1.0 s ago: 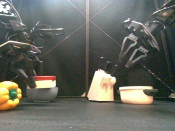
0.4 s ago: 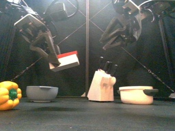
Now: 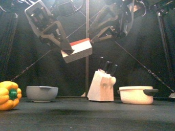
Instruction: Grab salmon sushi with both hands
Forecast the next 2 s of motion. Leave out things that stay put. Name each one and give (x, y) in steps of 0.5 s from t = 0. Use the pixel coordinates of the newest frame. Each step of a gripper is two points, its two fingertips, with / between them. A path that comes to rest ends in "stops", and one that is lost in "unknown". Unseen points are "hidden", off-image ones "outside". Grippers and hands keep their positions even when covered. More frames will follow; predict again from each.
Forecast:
salmon sushi toy: (77, 51) (82, 43) (84, 41) (84, 42) (84, 43)
left gripper: (72, 53)/(72, 54) (78, 43)/(77, 47) (81, 42)/(79, 45) (80, 43)/(79, 47) (80, 44)/(79, 48)
right gripper: (89, 33)/(91, 42) (84, 27)/(88, 38) (83, 31)/(89, 37) (83, 32)/(89, 38) (83, 34)/(89, 39)

